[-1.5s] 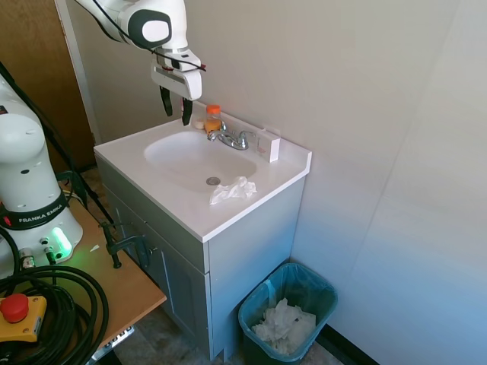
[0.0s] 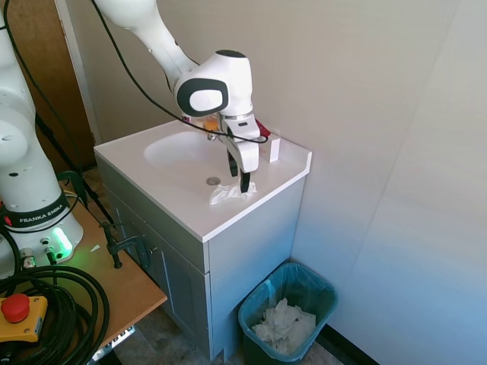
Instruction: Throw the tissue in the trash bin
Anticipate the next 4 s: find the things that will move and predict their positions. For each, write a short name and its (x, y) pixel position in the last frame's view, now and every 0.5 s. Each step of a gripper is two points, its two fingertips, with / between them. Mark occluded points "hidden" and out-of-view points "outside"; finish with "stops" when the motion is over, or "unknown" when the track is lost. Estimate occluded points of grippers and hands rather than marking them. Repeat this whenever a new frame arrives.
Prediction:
crumpled white tissue: (233, 191) (232, 191) (232, 191) (232, 190) (240, 182) (276, 157) (286, 178) (296, 199) (302, 211)
robot gripper: (234, 176)/(244, 192) (234, 179)/(242, 192) (234, 182)/(240, 192) (235, 186)/(238, 191) (244, 180)/(246, 183) (281, 154)/(284, 157) (291, 175)/(293, 178) (301, 196)/(303, 199) (307, 208)/(308, 211)

